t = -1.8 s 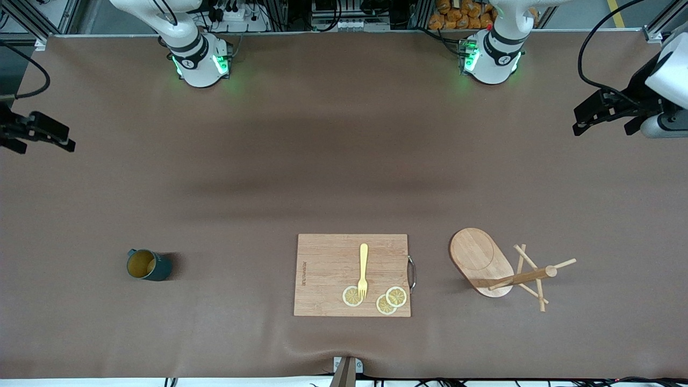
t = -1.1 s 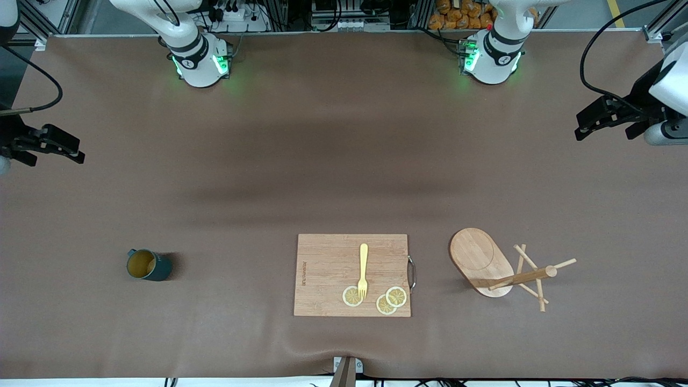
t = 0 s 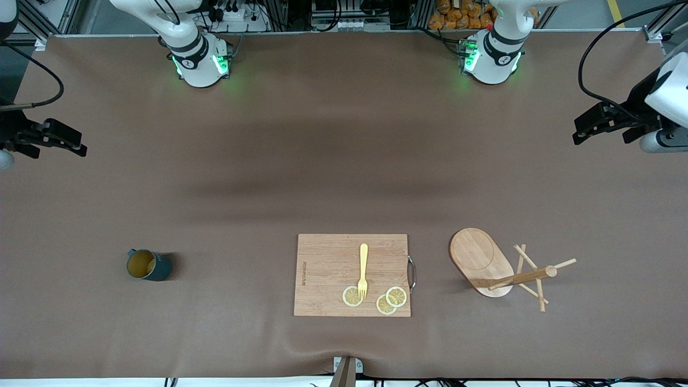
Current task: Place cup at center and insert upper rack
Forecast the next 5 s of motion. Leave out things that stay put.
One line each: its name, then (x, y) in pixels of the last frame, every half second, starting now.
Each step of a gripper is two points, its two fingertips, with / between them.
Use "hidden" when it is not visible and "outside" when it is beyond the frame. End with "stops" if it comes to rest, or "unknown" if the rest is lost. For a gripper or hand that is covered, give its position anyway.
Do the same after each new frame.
dark teal mug: (148, 264) (148, 264) (148, 264) (148, 264) (148, 264) (148, 264) (150, 266) (160, 270) (200, 261) (263, 229) (326, 189)
robot's left gripper: (576, 141)/(622, 140) (571, 145)/(617, 144) (570, 149)/(615, 148) (571, 150)/(616, 148) (570, 152)/(614, 151) (570, 152)/(614, 151) (570, 152)/(615, 150) (571, 152)/(616, 150) (573, 152)/(617, 151) (594, 154)/(638, 151) (629, 153)/(673, 151)
robot's right gripper: (41, 155)/(84, 152) (70, 202)/(110, 200) (107, 242)/(141, 240) (130, 254)/(161, 254) (146, 267)/(176, 265) (148, 269)/(173, 266) (160, 267)/(161, 267) (166, 269)/(168, 269) (204, 263)/(206, 262) (275, 229)/(276, 229) (332, 188)/(334, 188)

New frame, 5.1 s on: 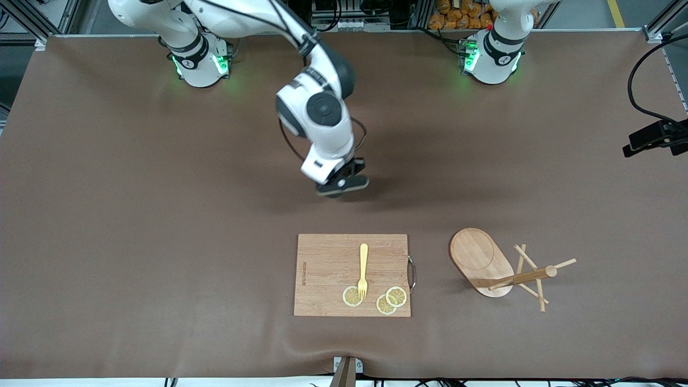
dark teal mug: (339, 180) (355, 151) (362, 136) (369, 133) stops
robot's left gripper: (627, 154)/(671, 152) (604, 154)/(647, 153) (586, 153)/(629, 153) (542, 164)/(583, 162) (523, 168)/(565, 168) (504, 164)/(546, 167) (470, 155)/(511, 151) (468, 123)/(510, 116) (429, 89)/(469, 77) (376, 79)/(409, 64) (354, 86)/(382, 72)
robot's right gripper: (342, 179)/(344, 179) (369, 145)/(371, 145) (376, 132)/(377, 131) (380, 128)/(381, 128) (385, 130)/(386, 130) (381, 131)/(390, 131) (379, 132)/(395, 131) (352, 143)/(381, 139) (258, 156)/(298, 152) (122, 178)/(165, 175) (56, 170)/(99, 167)

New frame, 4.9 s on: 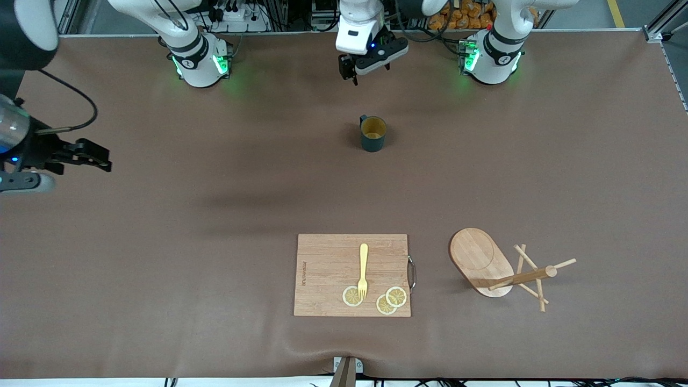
dark teal mug: (372, 133) (372, 133) (372, 133) (372, 133) (372, 133) (372, 133) (369, 135) (368, 142) (379, 161) (410, 180) (455, 189)
robot's left gripper: (355, 82)/(384, 67) (351, 107)/(375, 91) (349, 112)/(369, 96) (353, 114)/(365, 105) (353, 118)/(366, 109) (359, 125)/(371, 116) (362, 122)/(367, 118) (353, 127)/(358, 124) (360, 147)/(365, 142) (396, 171)/(401, 165) (460, 184)/(465, 178)
robot's right gripper: (64, 170)/(108, 167) (51, 170)/(94, 166) (59, 162)/(98, 159) (70, 162)/(106, 158) (71, 162)/(108, 158) (73, 162)/(110, 158) (75, 162)/(112, 157) (75, 162)/(111, 157) (53, 166)/(94, 159) (34, 173)/(78, 167) (44, 157)/(86, 154)

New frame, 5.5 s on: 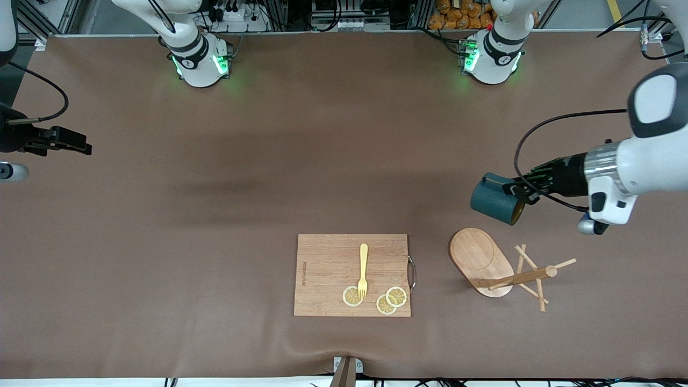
dark teal mug: (498, 199) (496, 203) (501, 218) (504, 232) (512, 243) (515, 248) (515, 251) stops
robot's left gripper: (504, 189)/(509, 184) (512, 195)/(515, 190) (512, 206)/(514, 201) (520, 224)/(521, 219) (531, 233)/(530, 228) (532, 240)/(530, 235) (537, 245)/(534, 240) (534, 246)/(531, 241) (535, 250)/(530, 243) (559, 261)/(540, 238) (597, 250)/(574, 224)
robot's right gripper: (48, 152)/(89, 150) (47, 151)/(89, 150) (44, 151)/(86, 149) (42, 151)/(84, 149) (38, 150)/(81, 149) (33, 150)/(77, 149) stops

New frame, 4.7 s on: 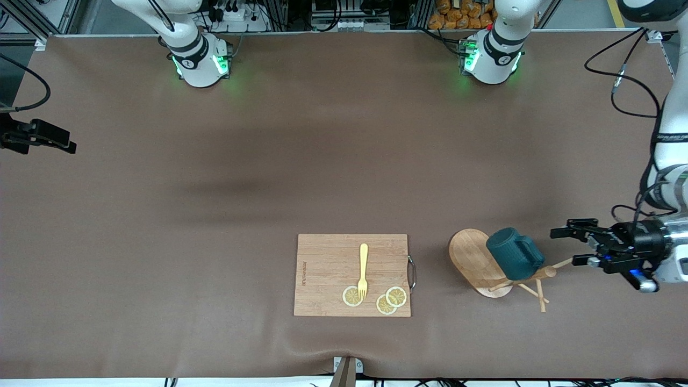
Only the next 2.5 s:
robot's left gripper: (574, 261)/(553, 235) (597, 228)/(583, 205) (579, 189)/(591, 173) (563, 169)/(600, 156) (587, 156)/(631, 148) (588, 140)/(632, 133)

